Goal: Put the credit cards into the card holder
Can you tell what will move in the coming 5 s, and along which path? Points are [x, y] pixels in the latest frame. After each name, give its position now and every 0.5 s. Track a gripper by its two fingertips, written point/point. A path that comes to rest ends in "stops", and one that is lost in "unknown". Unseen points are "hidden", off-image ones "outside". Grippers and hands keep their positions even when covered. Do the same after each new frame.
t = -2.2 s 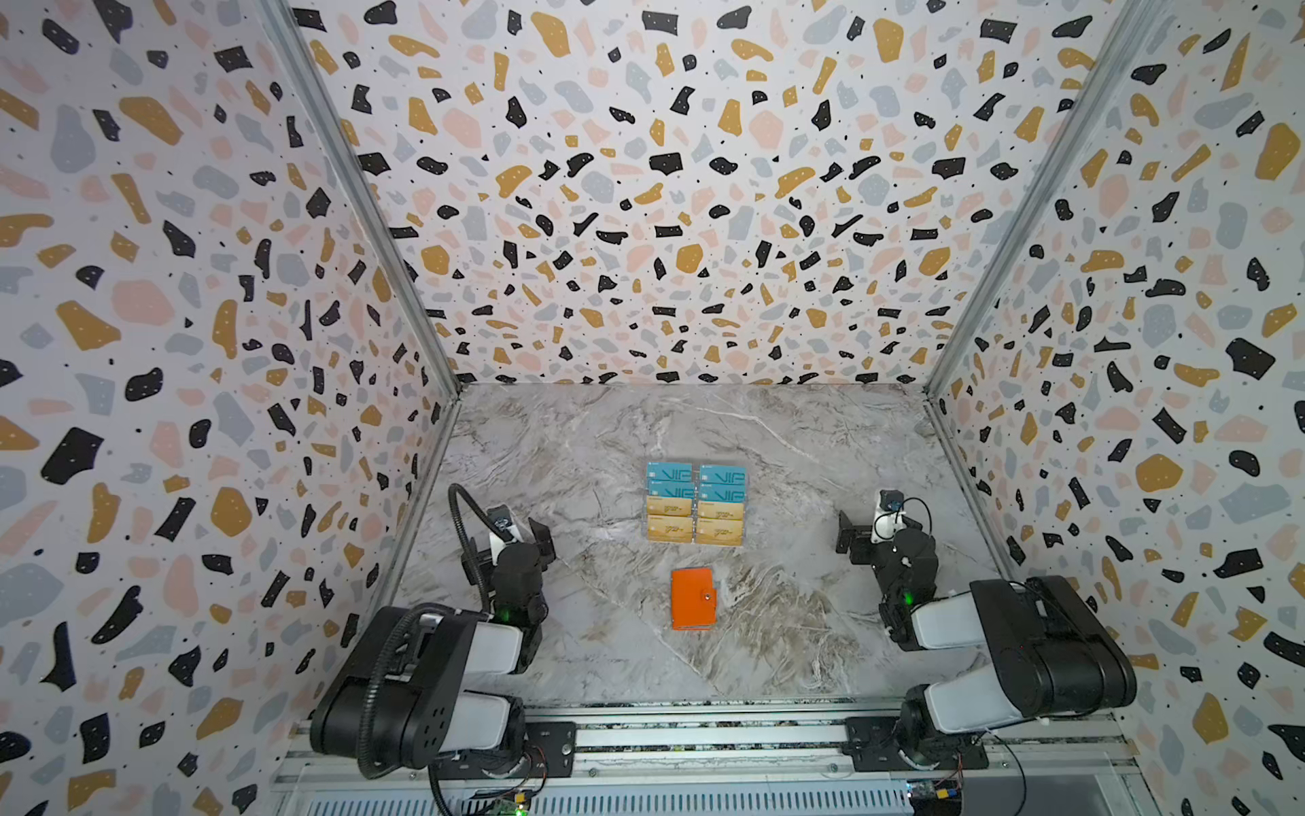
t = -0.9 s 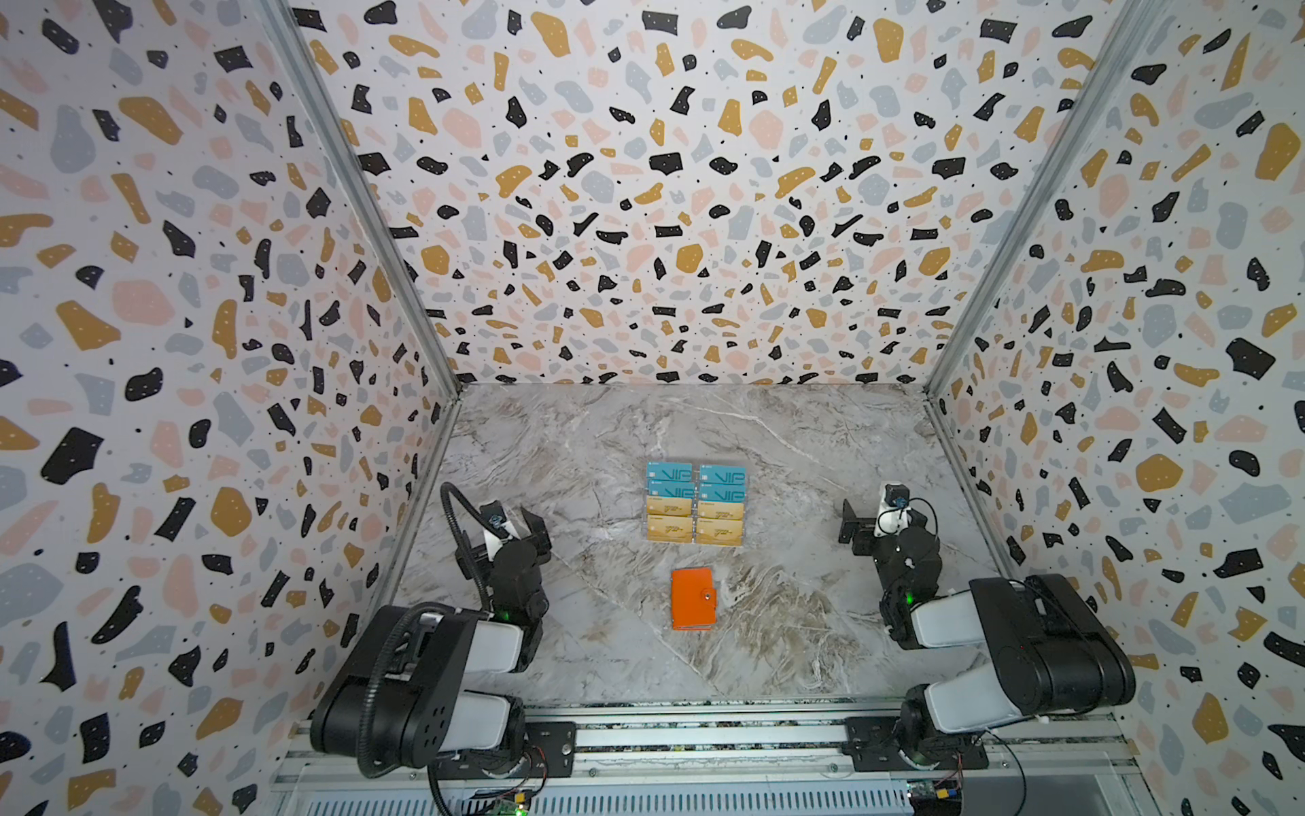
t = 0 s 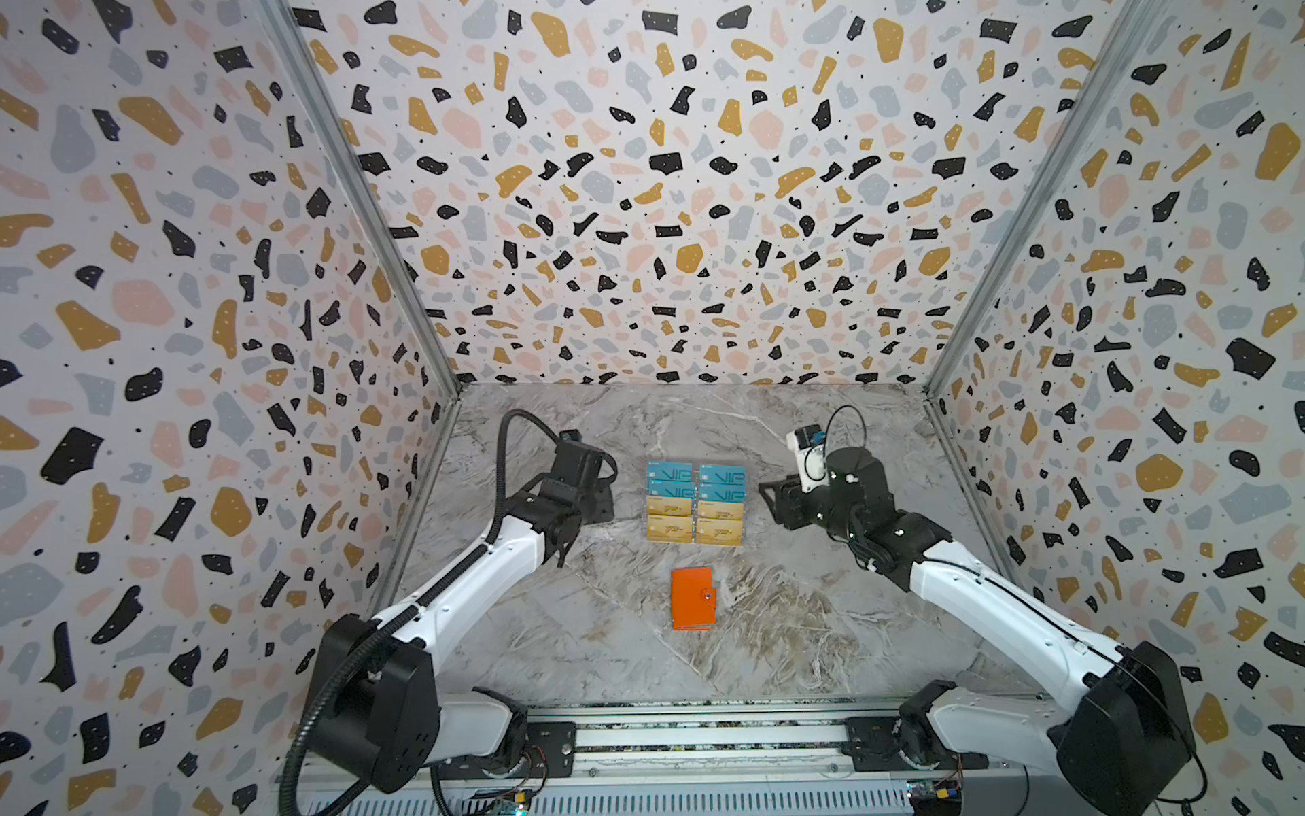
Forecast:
orange card holder: [693, 598] [693, 598] [693, 598] [694, 598] [697, 596] [700, 592] [699, 577] [701, 557] stops
robot's left gripper: [579, 497]/[602, 494] [647, 574]/[667, 572] [659, 596]/[679, 592] [667, 598]/[687, 593] [679, 599]/[696, 592] [685, 594]/[698, 589] [688, 581]/[689, 580] [695, 550]/[696, 550] stops
robot's right gripper: [761, 487]/[786, 480] [697, 588]/[714, 585] [702, 595]/[714, 593] [707, 600]/[717, 598] [710, 596]/[719, 595] [710, 596]/[718, 595] [713, 593]/[724, 592] [694, 550]/[710, 547] [706, 559]/[717, 556] [709, 559]/[711, 558] [719, 558]/[719, 558]

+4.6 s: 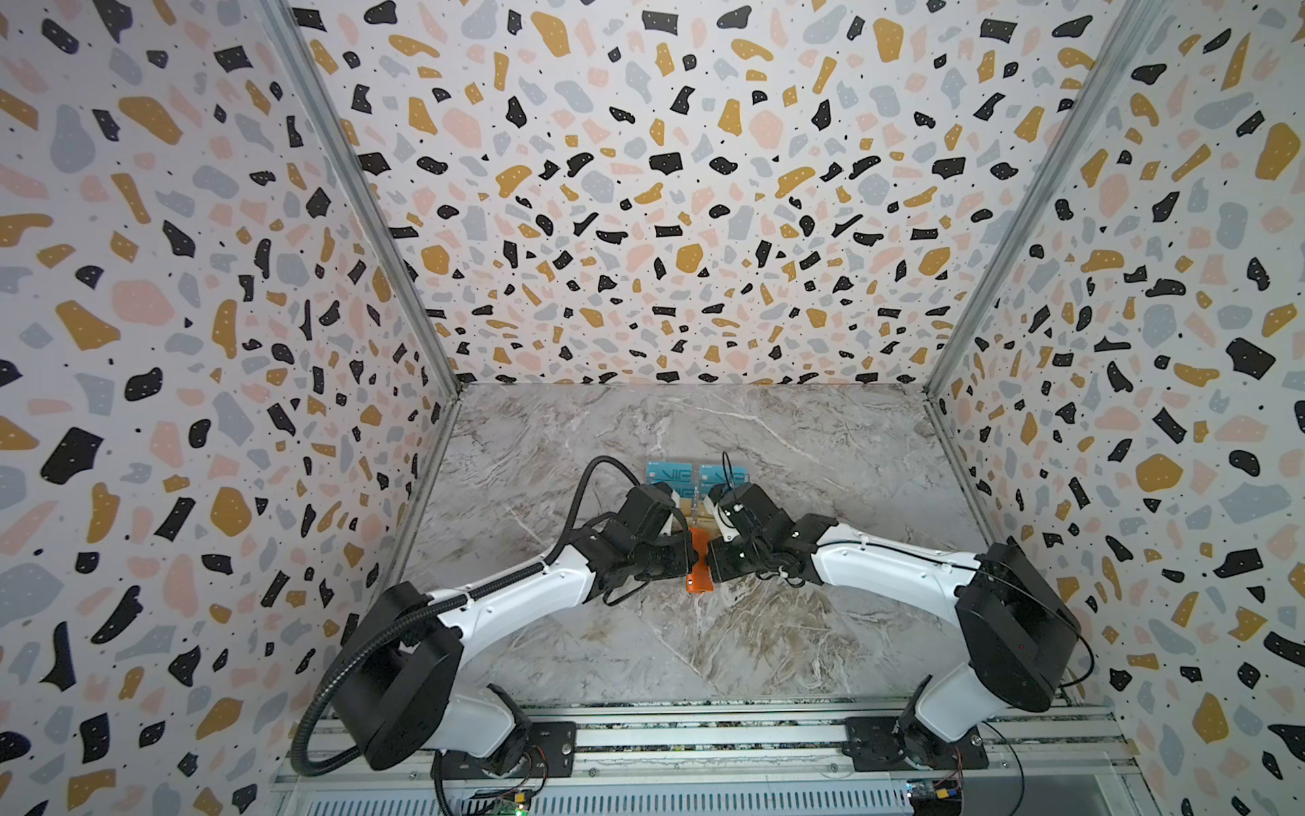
orange card holder: [699, 561] [704, 561] [710, 566] [716, 571] [722, 567] [730, 560] [732, 553] [725, 550] [730, 547] [737, 546] [742, 545]
robot's left gripper: [696, 558]/[697, 558] [700, 556]/[700, 556] [706, 562]/[707, 562] [707, 569]/[707, 569] [711, 564]/[712, 564] [720, 556]/[721, 556] [715, 550]/[721, 547] [693, 490]/[714, 482] [717, 519]/[748, 521] [718, 523]/[730, 525] [715, 524]/[715, 524]
robot's right gripper: [709, 559]/[710, 559] [720, 558]/[720, 558] [731, 571]/[744, 569] [733, 577]/[743, 576] [735, 577]/[745, 574] [738, 582]/[740, 578] [740, 578]/[739, 577] [739, 567]/[740, 566] [742, 548]/[742, 548] stops

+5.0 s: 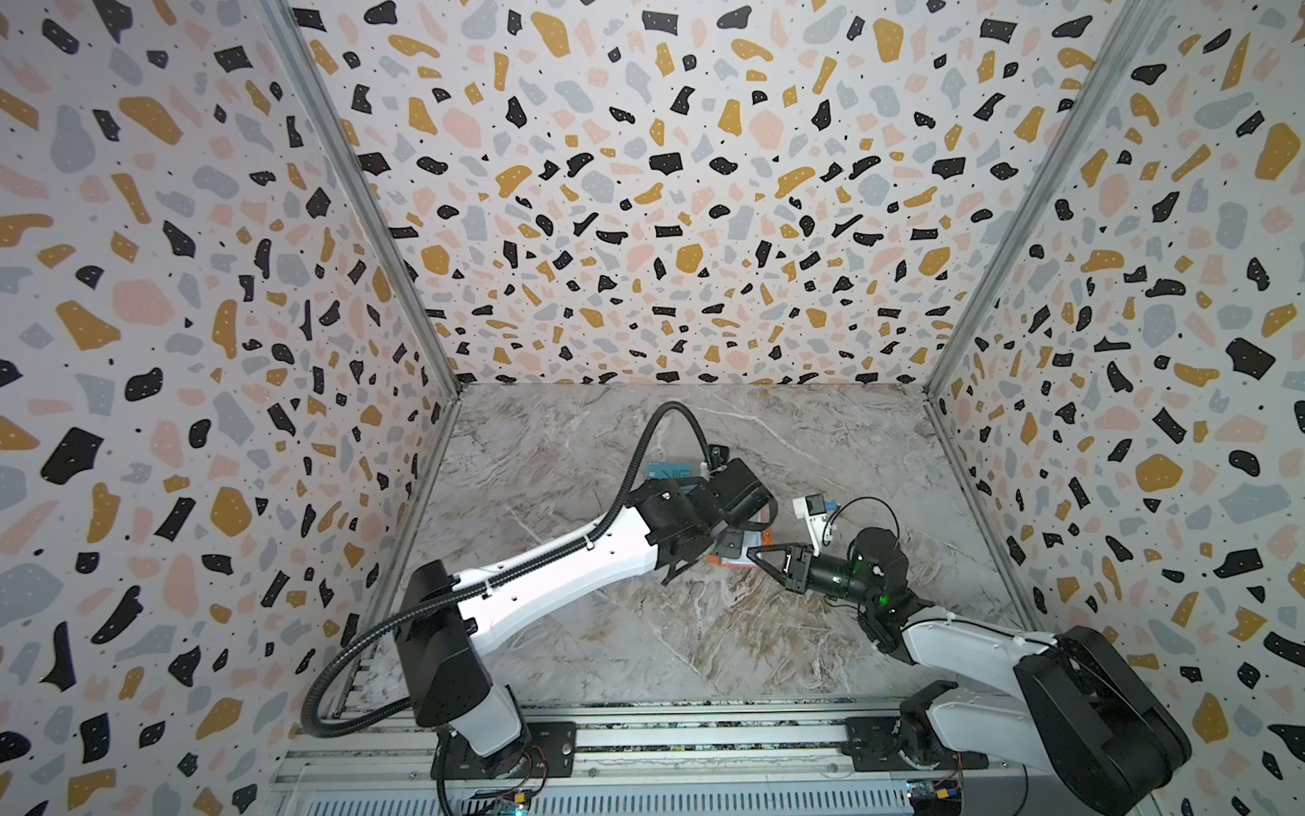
orange card holder: [742, 545] [722, 594] [719, 607] [710, 601] [707, 600] [705, 600] [712, 600] [701, 601] stops
robot's left gripper: [715, 524]/[715, 524] [711, 563]/[711, 563] [702, 593]/[702, 593] [688, 590]/[688, 590] [675, 591]/[676, 591] [664, 556]/[682, 553] [706, 573]/[715, 570] [680, 598]/[687, 597] [665, 610]/[667, 610] [670, 601]/[672, 601] [676, 597]/[680, 597]
robot's right gripper: [749, 551]/[750, 551] [757, 581]/[766, 580] [752, 595]/[759, 594] [711, 590]/[717, 587] [707, 601]/[711, 599] [707, 610]/[711, 608] stops

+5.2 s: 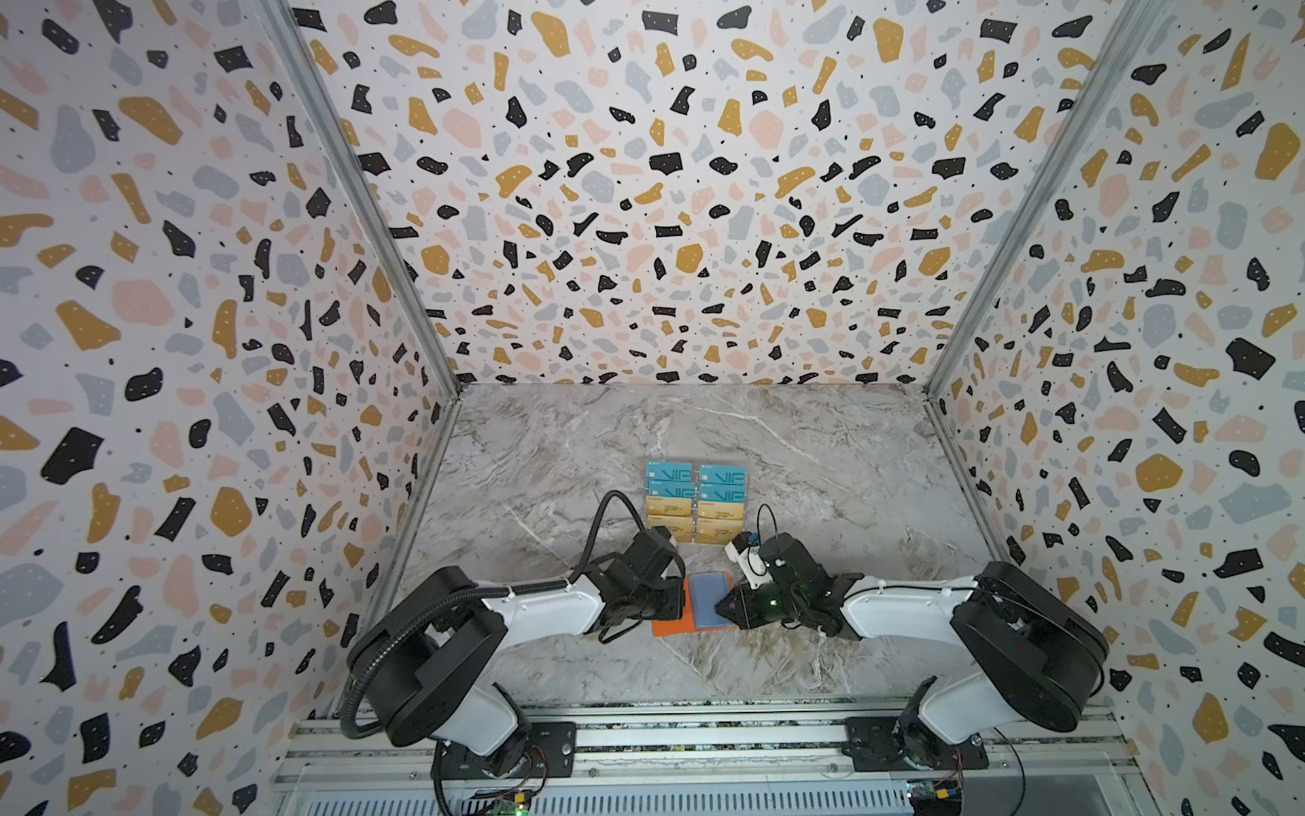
robot's left gripper: [679, 601]/[684, 601] [690, 591]/[701, 588] [697, 595]/[707, 591] [701, 597]/[711, 593] [700, 603]/[709, 598] [705, 602]/[713, 596] [708, 596]/[708, 596] [706, 595]/[706, 595] [704, 601]/[711, 596] [689, 595]/[707, 588] [660, 580]/[670, 576]
robot's right gripper: [717, 610]/[721, 609] [718, 609]/[723, 608] [720, 610]/[724, 609] [720, 611]/[725, 610] [720, 611]/[724, 610] [722, 613]/[727, 611] [732, 603]/[737, 602] [729, 604]/[734, 604] [714, 609]/[718, 608] [710, 609]/[714, 607] [687, 608]/[691, 606]

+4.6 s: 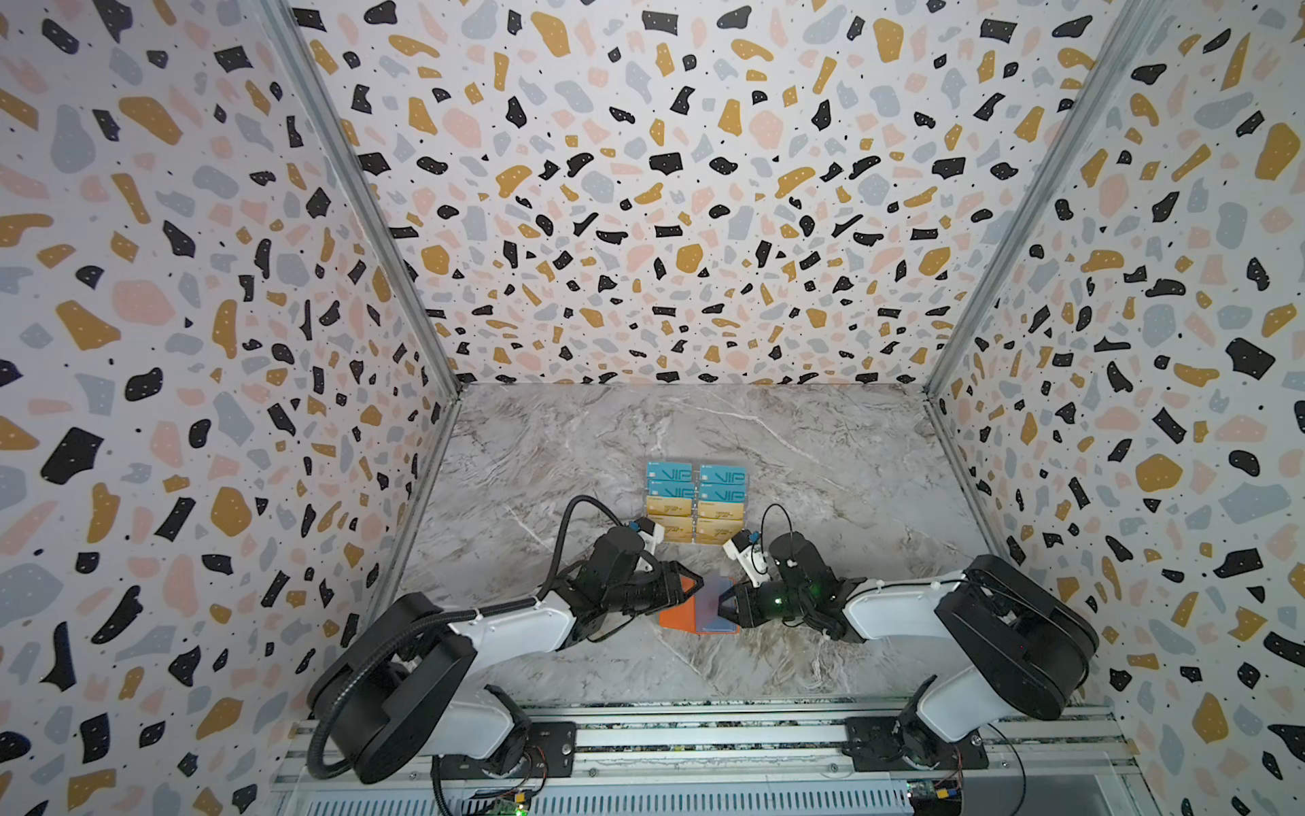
robot's left gripper: [683, 589]/[701, 582] [660, 577]/[669, 574] [669, 596]/[673, 594] [665, 604]/[666, 604] stops
robot's right gripper: [709, 608]/[713, 607] [686, 609]/[690, 607] [682, 611]/[685, 609] [671, 575]/[678, 571] [658, 520]/[667, 512] [653, 515]/[661, 507] [658, 525]/[668, 513] [658, 532]/[664, 524] [660, 526]/[664, 522] stops

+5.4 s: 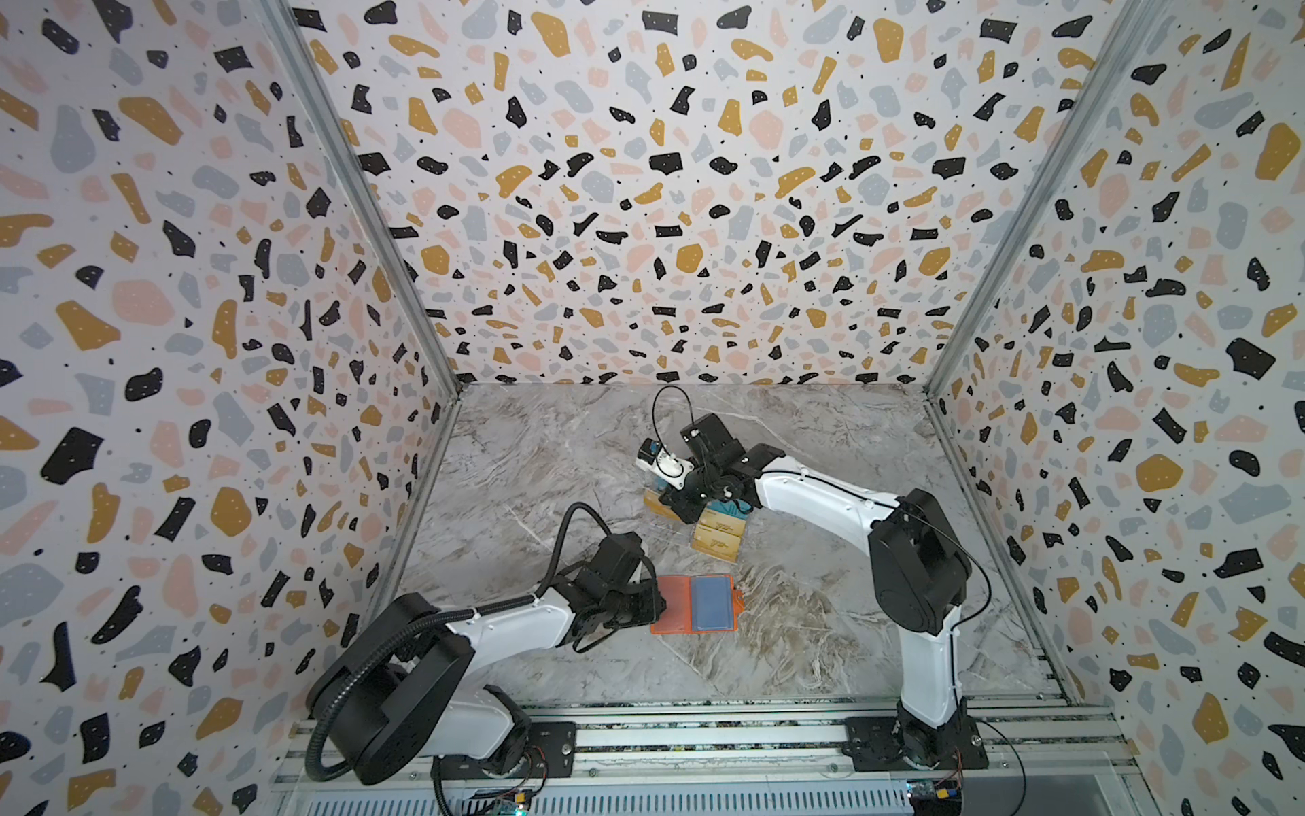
gold credit card: [665, 506] [685, 553] [705, 600] [708, 602] [708, 605] [706, 606] [702, 605] [696, 601] stops
robot's right gripper: [660, 500]/[660, 500] [695, 530]/[695, 530] [710, 589]/[710, 589] [712, 594]/[712, 594] [711, 598]/[712, 598] [708, 597]/[709, 597] [706, 597]/[706, 597] [700, 589]/[700, 589] stops

